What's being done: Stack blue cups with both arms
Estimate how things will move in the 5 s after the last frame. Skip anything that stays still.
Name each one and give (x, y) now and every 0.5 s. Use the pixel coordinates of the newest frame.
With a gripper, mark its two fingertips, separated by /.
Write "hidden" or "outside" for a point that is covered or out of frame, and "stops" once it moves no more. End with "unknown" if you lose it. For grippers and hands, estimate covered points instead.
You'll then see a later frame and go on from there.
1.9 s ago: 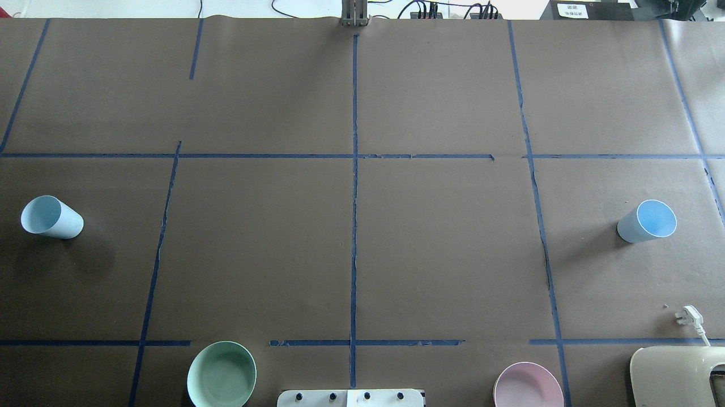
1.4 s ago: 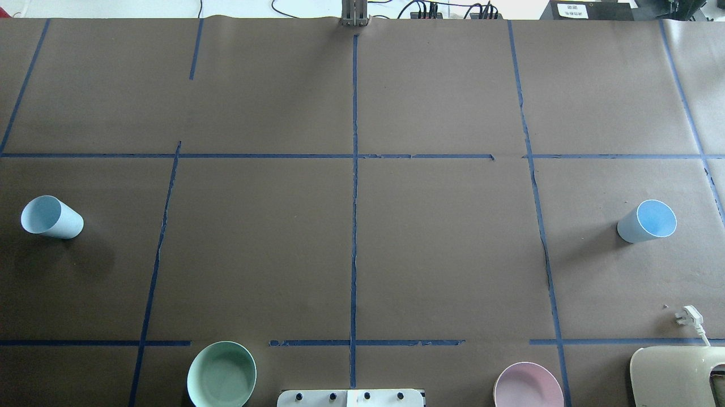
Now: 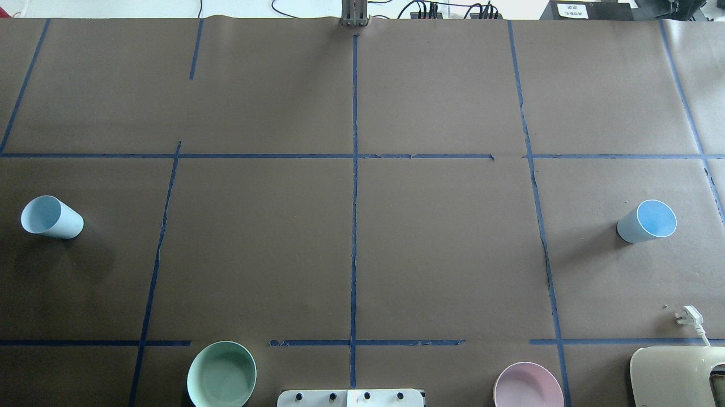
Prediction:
pale blue cup: (52, 217) (52, 217) (52, 217) (61, 212) (109, 194) (236, 196) (344, 199) (349, 209) stops
robot's left gripper: outside/(3, 195) outside/(42, 203) (23, 220)/(62, 220) (51, 221)/(58, 221) (101, 195)/(103, 195) (249, 187)/(250, 187) (334, 208)/(336, 208) (339, 220)/(347, 219) (314, 214)/(358, 208) (217, 187)/(263, 190) (9, 142)/(53, 158)

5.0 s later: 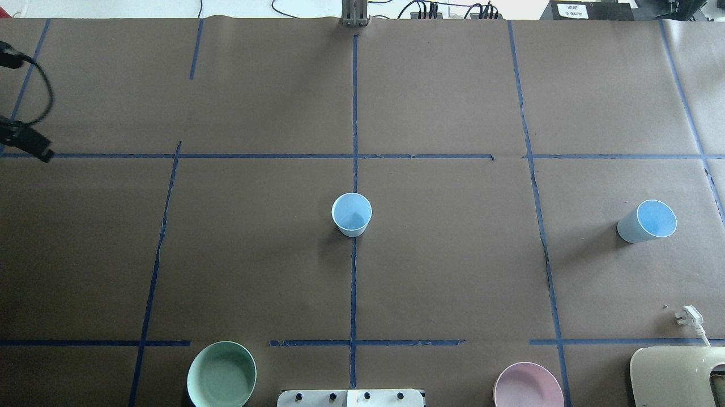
blue cup: (647, 222) (647, 222) (647, 222) (647, 222) (647, 222) (647, 222) (641, 219) (588, 203) (482, 195) (375, 201) (342, 204)
robot's left gripper: (5, 142)/(49, 157) outside outside stops
robot's right gripper: outside outside outside (688, 213)/outside (655, 217)/(695, 215) (650, 229)/(686, 226) (651, 224)/(656, 223) (609, 206)/(611, 206) (500, 196)/(502, 196) (385, 212)/(387, 213) (358, 211)/(360, 212)

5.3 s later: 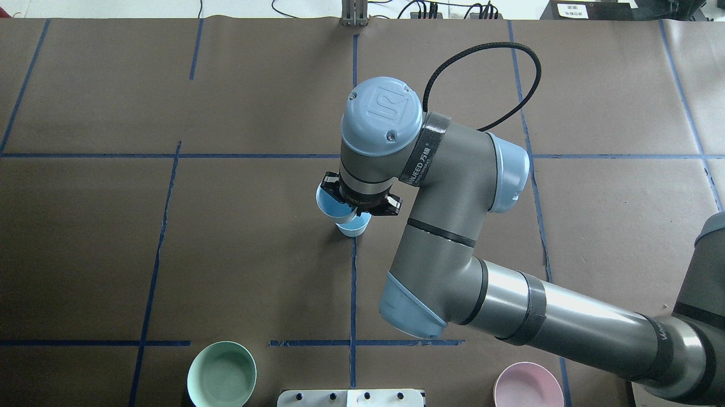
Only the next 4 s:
blue cup: (336, 202) (344, 207) (351, 211) stops
robot's right gripper: (357, 208)/(359, 208) (364, 210)/(368, 211) (351, 202)/(382, 213) (422, 164)/(469, 172) (620, 167)/(665, 161) outside outside outside outside

